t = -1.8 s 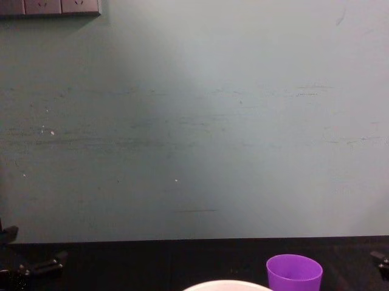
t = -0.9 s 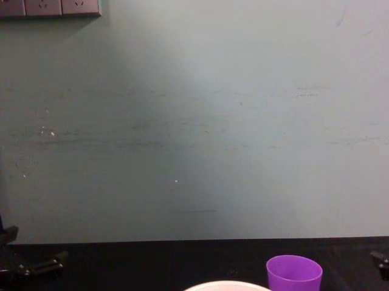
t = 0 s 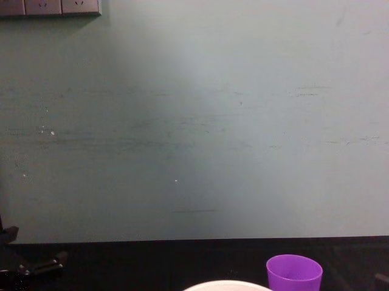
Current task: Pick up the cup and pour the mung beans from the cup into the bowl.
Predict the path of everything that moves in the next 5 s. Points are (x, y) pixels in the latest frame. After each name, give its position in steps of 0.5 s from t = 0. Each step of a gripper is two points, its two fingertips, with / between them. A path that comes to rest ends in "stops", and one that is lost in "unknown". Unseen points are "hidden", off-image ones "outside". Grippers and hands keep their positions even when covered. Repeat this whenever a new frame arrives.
purple plastic cup: (294, 284) (294, 284) (294, 284) (294, 284) (294, 284) (294, 284) (295, 283) (299, 275) (313, 230) (321, 168) (329, 134)
right gripper: (377, 279)/(388, 259) (373, 283)/(388, 264) (322, 287)/(353, 267) (279, 290)/(322, 269) (273, 290)/(314, 269) (268, 289)/(308, 269) (270, 287)/(308, 270) (273, 277)/(312, 260) (286, 222)/(326, 207) (292, 159)/(335, 147) (299, 123)/(342, 113)

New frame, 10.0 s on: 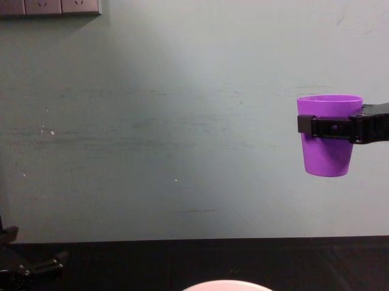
purple plastic cup: (329, 135) (331, 141) (318, 198) (301, 227) (292, 238) (286, 249) (282, 253) (284, 250) (284, 242) (292, 228) (322, 189)
mung beans: hidden hidden hidden hidden hidden hidden (275, 273) (271, 280) hidden hidden hidden
right gripper: (298, 124)/(342, 113) (300, 130)/(344, 119) (287, 194)/(327, 172) (277, 241)/(304, 199) (273, 264)/(282, 209) (270, 275)/(267, 218) (269, 279)/(256, 227) (274, 278)/(250, 233) (280, 273)/(247, 231) (283, 256)/(263, 201) (299, 210)/(327, 159)

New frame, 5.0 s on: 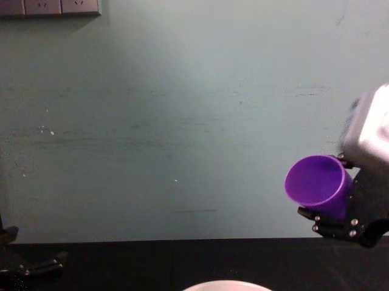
purple plastic cup: (322, 189) (326, 221) (320, 258) (318, 268) (315, 267) (320, 275) (318, 280) (314, 283) (316, 284) stops
right gripper: (299, 210)/(327, 159) (297, 221)/(336, 195) (295, 257)/(333, 236) (293, 266)/(332, 247) (291, 267)/(331, 246) (296, 278)/(336, 258) (292, 283)/(332, 264) (290, 285)/(332, 265) (289, 275)/(329, 250) (310, 233)/(356, 214) outside

